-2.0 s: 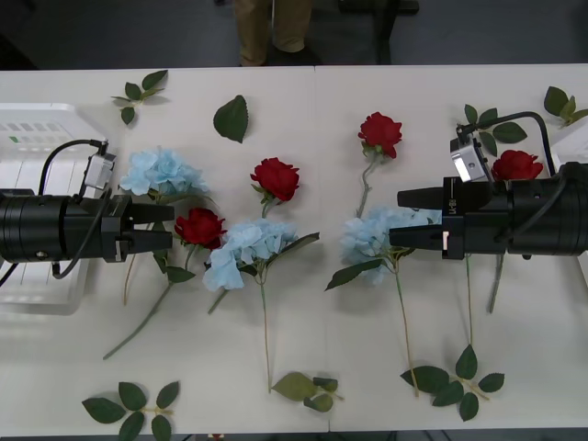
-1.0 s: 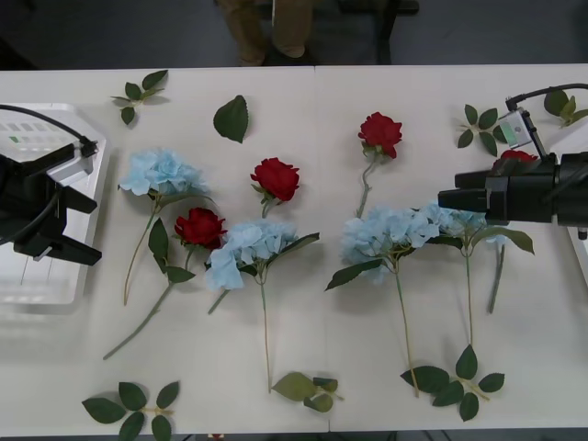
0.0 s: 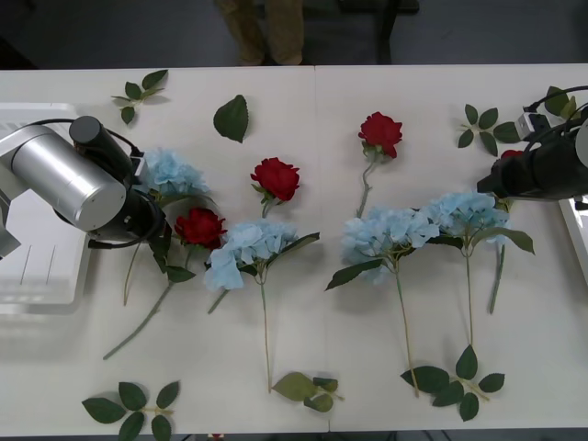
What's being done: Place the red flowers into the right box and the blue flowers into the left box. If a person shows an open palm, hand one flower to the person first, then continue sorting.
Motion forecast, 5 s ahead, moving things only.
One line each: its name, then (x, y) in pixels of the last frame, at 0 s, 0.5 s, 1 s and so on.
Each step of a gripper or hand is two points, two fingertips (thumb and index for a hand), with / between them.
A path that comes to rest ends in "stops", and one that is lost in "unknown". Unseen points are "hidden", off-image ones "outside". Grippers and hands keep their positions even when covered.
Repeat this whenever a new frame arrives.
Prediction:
blue hydrangea: (160, 202) (160, 203) (160, 205) (154, 202) (156, 186) (114, 150) (27, 135) (3, 156) (14, 173) hidden hidden
red rose: (508, 211) (508, 211) (506, 211) (502, 213) (526, 201) (563, 179) hidden hidden hidden hidden hidden
robot's left gripper: (167, 233)/(118, 229) (163, 230)/(115, 224) (155, 232)/(112, 225) (139, 228)/(137, 228) (146, 230)/(145, 230) (126, 176)/(126, 176) outside outside outside (8, 217)/outside (108, 226)/(65, 217)
robot's right gripper: (482, 188)/(518, 190) (516, 184)/(556, 185) (488, 197)/(527, 200) (489, 198)/(506, 200) (510, 197)/(510, 197) outside outside outside outside (557, 205)/outside (507, 269)/(546, 254)

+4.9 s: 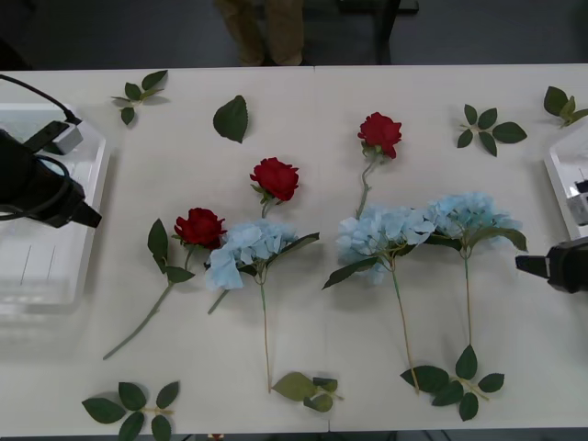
blue hydrangea: (471, 243) (467, 247) (463, 250) (458, 208) (454, 136) (371, 92) (350, 85) (353, 85) (438, 138) (530, 212) (496, 223)
red rose with leaves: (175, 265) (175, 265) (175, 265) (177, 265) (179, 265) (190, 263) (194, 258) (132, 230) (167, 146) (262, 48) (334, 57)
blue hydrangea: (258, 277) (258, 277) (258, 277) (259, 277) (260, 277) (265, 275) (270, 278) stops
robot's left gripper: (93, 221)/(53, 210) (157, 262)/(115, 241) (185, 279)/(146, 260) (183, 272)/(144, 253) (197, 281)/(159, 264) (211, 260)/(192, 252) (211, 257)/(211, 257) (122, 249)/(122, 249) (172, 161)/(172, 161) (275, 56)/(275, 56) (381, 89)/(381, 88)
robot's right gripper: (520, 261)/(559, 249) (451, 279)/(485, 260) (441, 265)/(453, 258) (440, 253)/(441, 253) (453, 154)/(453, 154) (337, 95)/(337, 96) (331, 100)/(331, 101) (331, 100)/(331, 100) (421, 132)/(421, 132) (526, 224)/(527, 224) (453, 242)/(465, 241)

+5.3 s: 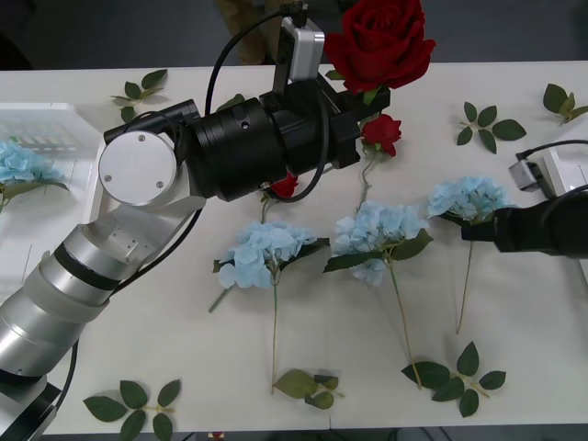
red rose with leaves: (378, 62) (375, 65) (374, 68) (376, 72) (378, 76) (399, 78) (432, 78) (510, 62) (581, 46) hidden hidden
human hand: outside outside outside outside outside outside outside outside (361, 26)/(343, 62) (363, 128)/(337, 172) (365, 130)/(337, 171)
robot's left gripper: (387, 90)/(386, 89) (384, 93)/(384, 93) (385, 92)/(384, 92) (384, 94)/(384, 93) (390, 102)/(389, 101) (396, 111)/(391, 106) (409, 131)/(369, 92) (259, 220)/(234, 194) (207, 206)/(166, 190) (229, 194)/(180, 190) (229, 193)/(179, 189)
robot's right gripper: (463, 233)/(489, 234) (490, 163)/(498, 155) (379, 201)/(385, 198) (336, 169)/(347, 173) (314, 157)/(322, 160) (315, 155)/(316, 156) (328, 154)/(329, 154) (414, 140)/(415, 140) outside outside outside

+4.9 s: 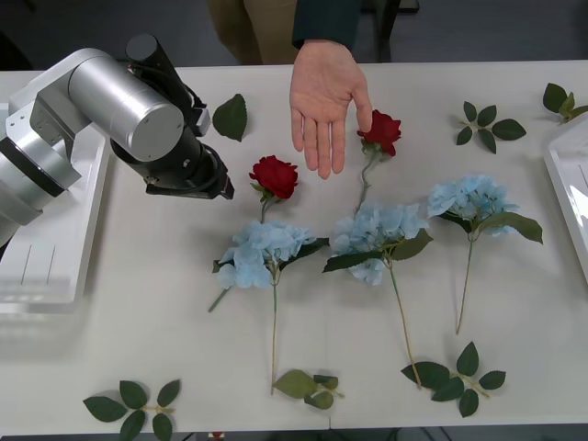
red rose with leaves: hidden (526, 64) (478, 46) (392, 38) (348, 32) (344, 32) hidden hidden hidden hidden hidden
human hand: (366, 130)/(338, 171) (362, 131)/(333, 172) (358, 122)/(329, 164) (351, 74)/(330, 106) outside outside outside outside outside outside outside
robot's right gripper: outside (520, 153)/(521, 153) (465, 70)/(466, 71) (361, 36)/(363, 36) (328, 8)/(331, 8) (328, 7)/(336, 6) (300, 7)/(364, 5) (316, 31)/(380, 25) (460, 171)/(515, 167) (493, 255)/(547, 249) (439, 256)/(484, 250)

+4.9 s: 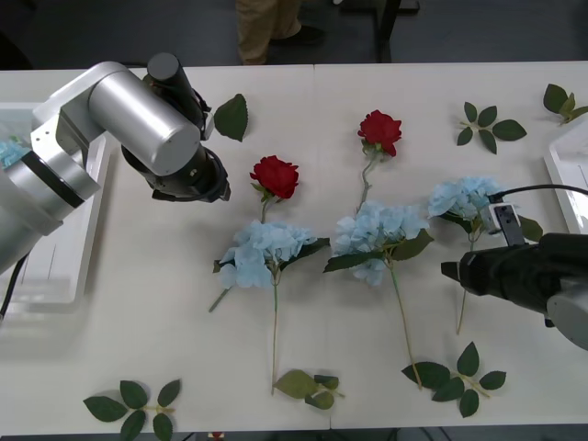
blue hydrangea: (476, 230) (476, 230) (475, 203) (468, 169) (436, 111) (397, 66) (343, 74) (360, 96) (457, 167) (481, 216) (478, 216)
red rose: (262, 216) (262, 216) (262, 216) (256, 215) (229, 213) (214, 185) (248, 77) (289, 59) (318, 58) (324, 63) (324, 63)
robot's left gripper: (226, 195)/(177, 186) (261, 209)/(216, 202) (275, 222)/(231, 211) (268, 223)/(249, 217) (262, 222)/(261, 222) (197, 204)/(197, 204) (265, 67)/(265, 67) outside (339, 32)/(339, 31) (336, 39)/(336, 38) (337, 40)/(336, 40)
robot's right gripper: (444, 266)/(490, 259) (445, 248)/(472, 245) (450, 245)/(450, 245) (472, 188)/(472, 188) (424, 119)/(424, 119) (384, 93)/(384, 93) (325, 107)/(325, 107) (339, 111)/(339, 110) (491, 202)/(491, 201) (457, 255)/(463, 250) (474, 229)/(492, 205)

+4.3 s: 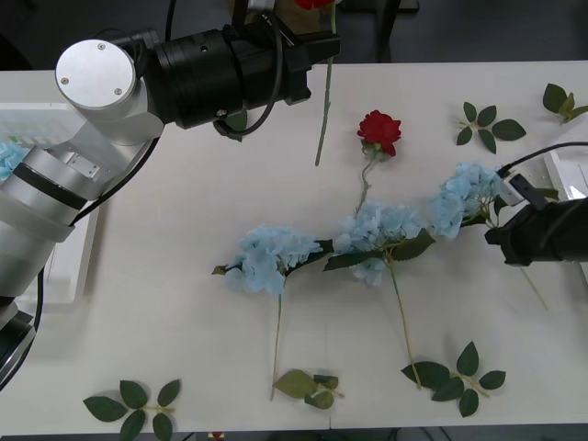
red rose: (324, 62) (324, 63) (324, 64) (324, 64) (324, 64) (324, 64) (324, 64) (396, 69) (468, 74) (526, 78) hidden
robot's left gripper: (337, 37)/(337, 37) (337, 40)/(336, 40) (337, 40)/(336, 40) (337, 40)/(337, 40) (337, 40)/(337, 40) (337, 40)/(337, 40) (337, 40)/(337, 40) (349, 49)/(327, 29) (327, 109)/(297, 83) (166, 206)/(145, 181) (163, 213)/(109, 207)
robot's right gripper: (487, 237)/(487, 237) (442, 249)/(461, 233) (519, 202)/(526, 178) (357, 184)/(377, 156) (298, 160)/(320, 148) (300, 130)/(315, 126) (308, 120)/(308, 120) (328, 123)/(329, 123) (445, 142)/(445, 142) (577, 157)/(578, 156) outside

